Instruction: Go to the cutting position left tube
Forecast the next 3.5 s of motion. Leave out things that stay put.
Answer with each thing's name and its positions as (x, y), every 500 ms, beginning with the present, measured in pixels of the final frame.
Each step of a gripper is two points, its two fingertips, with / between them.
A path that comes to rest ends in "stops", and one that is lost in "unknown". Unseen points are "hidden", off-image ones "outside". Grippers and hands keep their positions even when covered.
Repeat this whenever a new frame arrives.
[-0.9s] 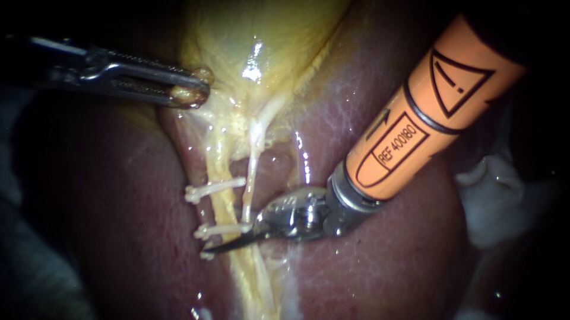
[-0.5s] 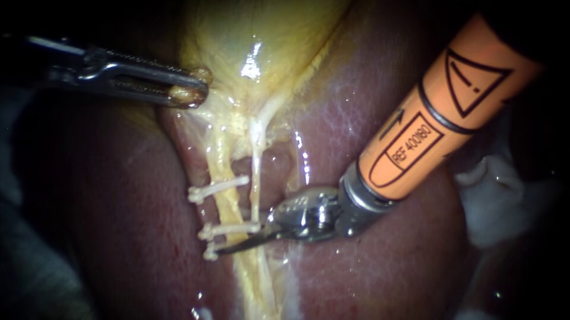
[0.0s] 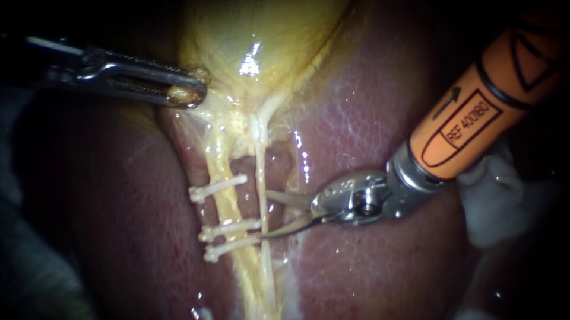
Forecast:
right gripper: (265, 193)/(258, 237) (284, 180)/(276, 225) (270, 188)/(272, 230) (257, 192)/(263, 232) (241, 193)/(244, 231) (215, 196)/(221, 234) (190, 200)/(198, 236) (175, 202)/(183, 237)

